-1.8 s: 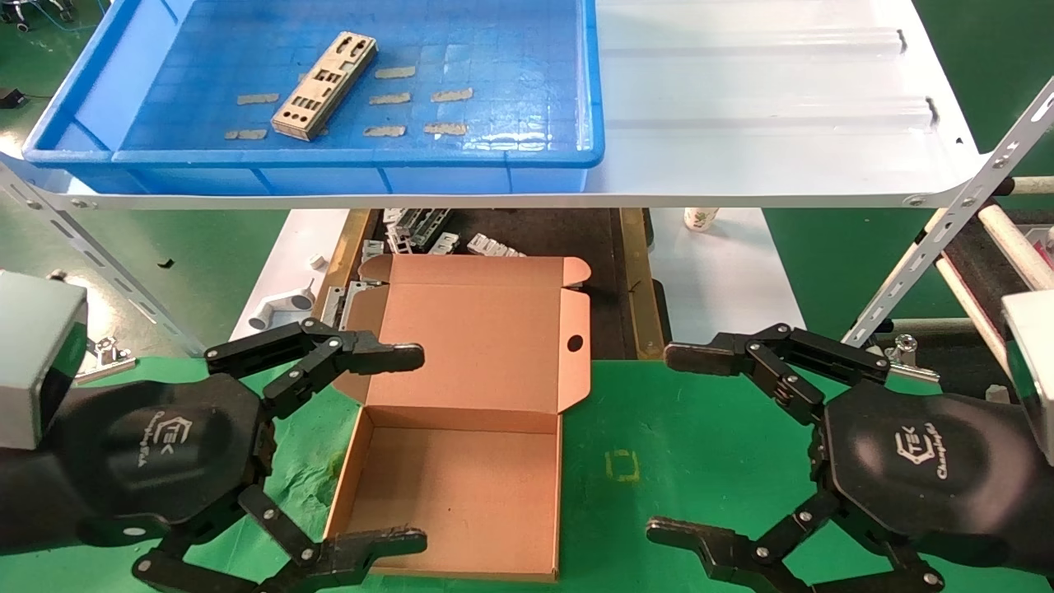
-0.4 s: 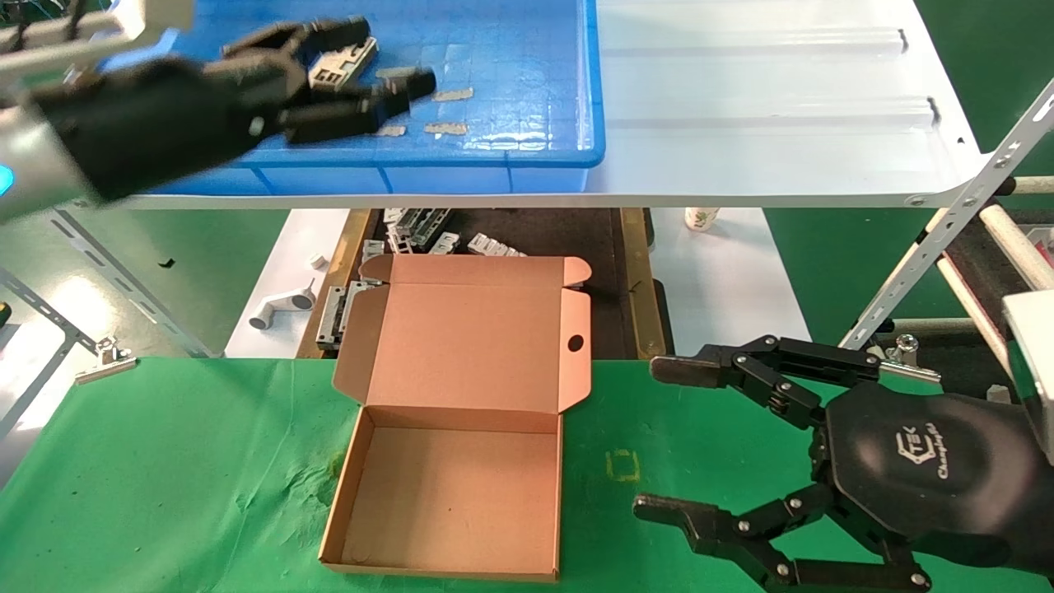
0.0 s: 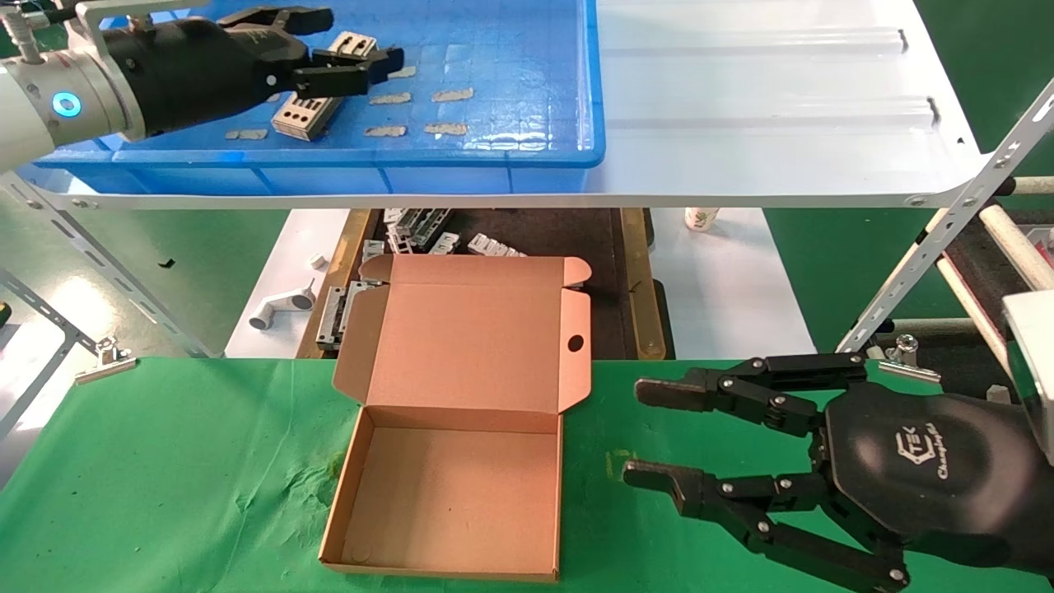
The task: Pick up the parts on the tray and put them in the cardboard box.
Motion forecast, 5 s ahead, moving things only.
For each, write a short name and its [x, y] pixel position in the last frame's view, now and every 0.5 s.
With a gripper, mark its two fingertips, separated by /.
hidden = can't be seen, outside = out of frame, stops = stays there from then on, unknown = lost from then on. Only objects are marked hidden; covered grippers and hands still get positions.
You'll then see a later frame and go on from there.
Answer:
left gripper: [333, 18]/[403, 58] [280, 31]/[357, 58] [296, 44]/[372, 72] [303, 51]/[369, 76] [323, 54]/[362, 69] [319, 39]/[358, 55] [319, 36]/[358, 52] [320, 47]/[360, 64] [309, 48]/[366, 69] [316, 47]/[364, 64] [328, 46]/[356, 59]
right gripper: [636, 390]/[624, 473] [629, 415]/[626, 440] stops

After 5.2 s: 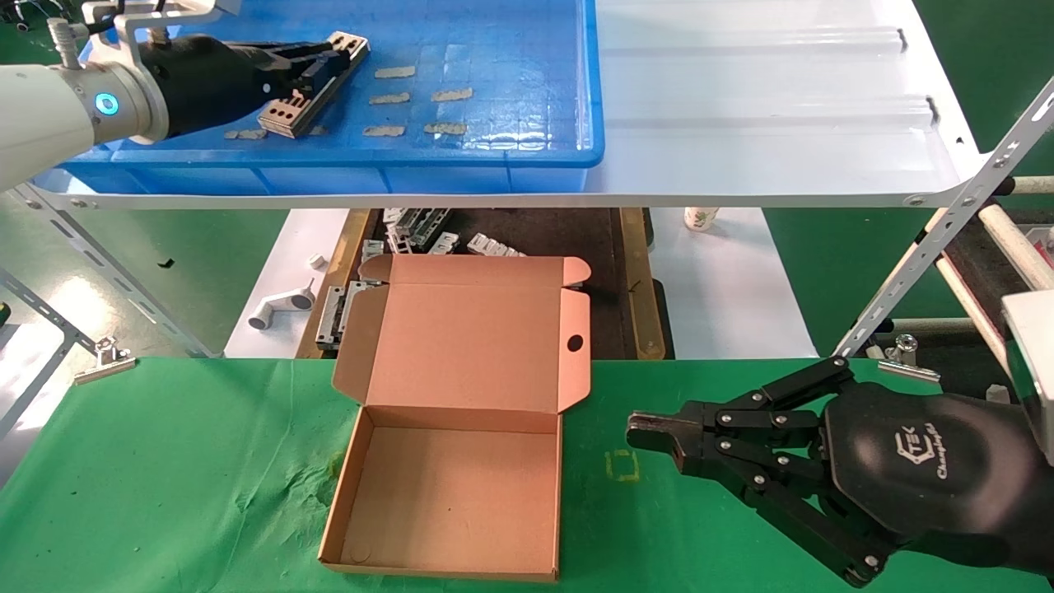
left gripper: [333, 46]/[349, 58] [331, 41]/[341, 49] [324, 28]/[336, 36] [303, 41]/[347, 53] [295, 50]/[353, 65] [300, 53]/[351, 68] [316, 54]/[339, 64] [323, 48]/[338, 56] [316, 51]/[354, 71] [310, 54]/[369, 86] [316, 58]/[367, 81]

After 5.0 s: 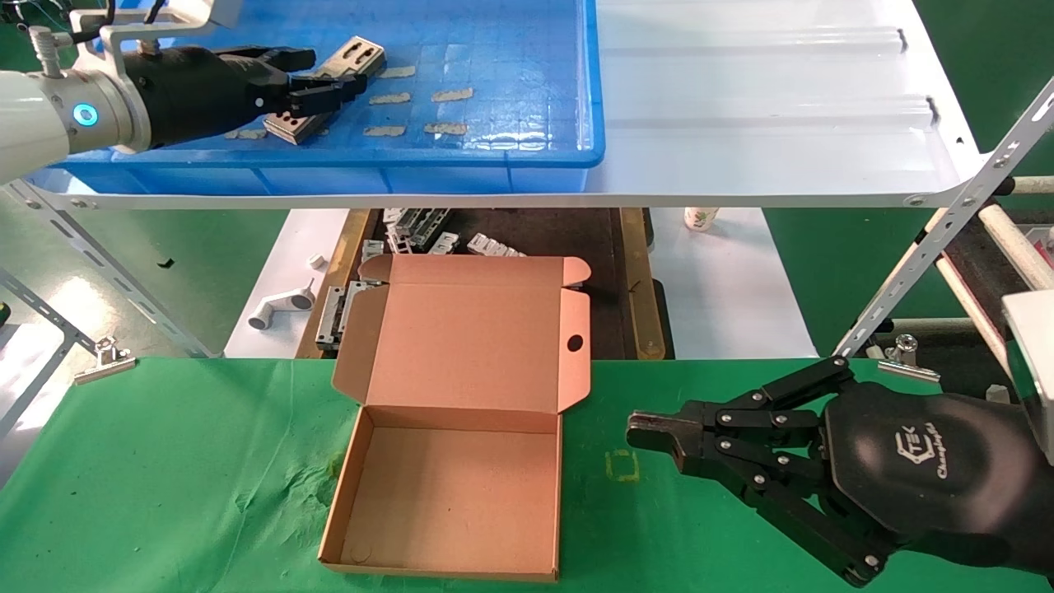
metal I/O shield plate: [324, 86] [328, 86] [351, 64] [375, 43] [399, 126] [422, 312] [439, 413] [456, 494] stops
left gripper: [316, 58]/[367, 81] [326, 61]/[359, 77] [348, 39]/[378, 65] [370, 17]/[397, 53] [407, 101]/[422, 148] [449, 284]/[447, 338] [467, 376]/[461, 429] [479, 438]/[473, 497] [482, 375]/[485, 467] [475, 356]/[486, 471] [457, 347]/[468, 481]
right gripper: [629, 422]/[627, 435] [629, 422]/[627, 435] [629, 422]/[627, 435] [629, 422]/[627, 435] [629, 422]/[627, 435] [629, 422]/[627, 435] [629, 422]/[627, 435] [629, 422]/[627, 435] [629, 420]/[627, 437] [632, 407]/[626, 454] [647, 381]/[634, 490]

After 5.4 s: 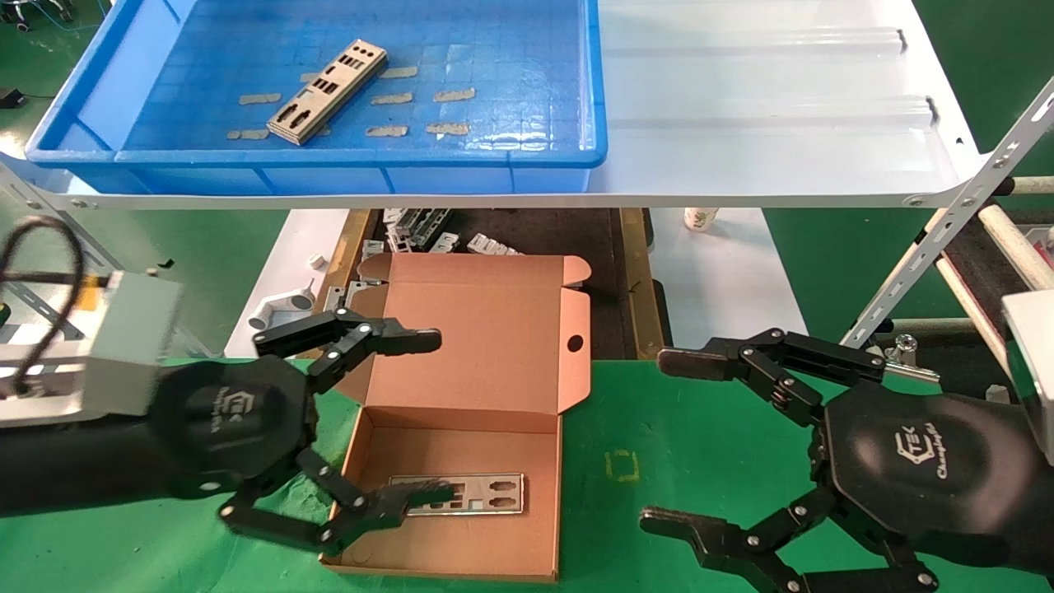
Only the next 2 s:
left gripper: [441, 339]/[455, 489] [429, 351]/[434, 526] [422, 357]/[423, 547] stops

